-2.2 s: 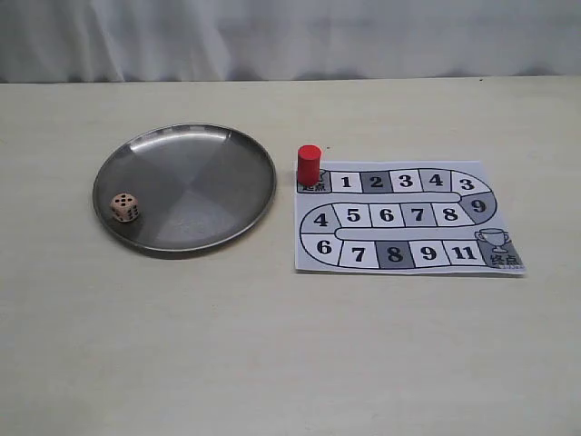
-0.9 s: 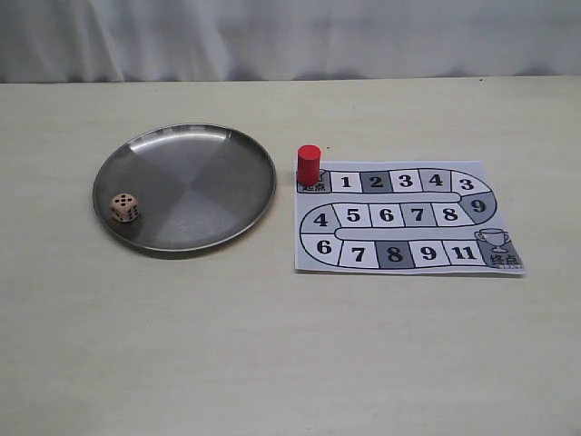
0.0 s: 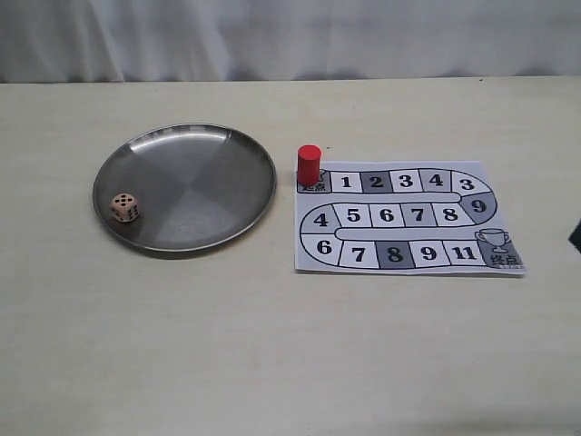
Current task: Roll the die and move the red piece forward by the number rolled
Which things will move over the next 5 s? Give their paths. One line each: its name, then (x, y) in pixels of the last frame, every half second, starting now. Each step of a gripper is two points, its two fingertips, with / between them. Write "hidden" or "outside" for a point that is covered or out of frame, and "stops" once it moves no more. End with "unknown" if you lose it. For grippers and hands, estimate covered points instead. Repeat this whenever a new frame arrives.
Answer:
wooden die: (124, 207) (124, 207) (124, 207) (124, 207) (124, 207) hidden (273, 57) (378, 147) (420, 202) (431, 226) (431, 226)
robot's right gripper: outside (424, 212)/(430, 211) (192, 195)/(240, 178) (116, 198)/(163, 180) (113, 209)/(157, 193) (114, 210)/(139, 200) (205, 85)/(231, 78) (393, 158)/(417, 153) (376, 166)/(427, 157) (386, 156)/(419, 150) (428, 126)/(432, 126)

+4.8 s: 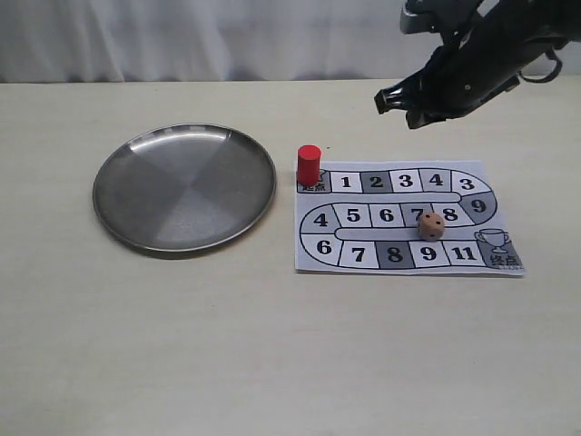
red cylindrical game piece: (309, 165) (309, 165) (309, 165) (309, 165) (309, 165) (309, 165) (309, 165) (309, 165) (310, 165) (338, 80) (347, 145)
robot's right gripper: (413, 120)/(417, 120) (437, 182)/(440, 182) (438, 244)/(441, 243) (436, 239)/(439, 239) (436, 239)/(439, 238) (415, 202)/(420, 201) (307, 151)/(356, 140) (286, 148)/(329, 134) (296, 160)/(319, 153) (318, 73)/(345, 64) (337, 169)/(360, 162)

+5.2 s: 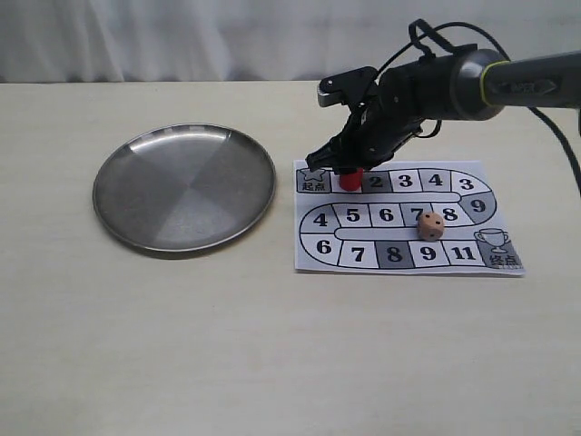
red cylindrical game piece: (351, 171) (354, 161) (383, 88) (382, 156) (380, 169) stops
robot's right gripper: (337, 168)/(360, 161) (339, 154)/(362, 147) (368, 81)/(396, 74) (368, 167)/(392, 162) (366, 165)/(390, 162) (359, 142)/(404, 137) outside outside outside outside outside

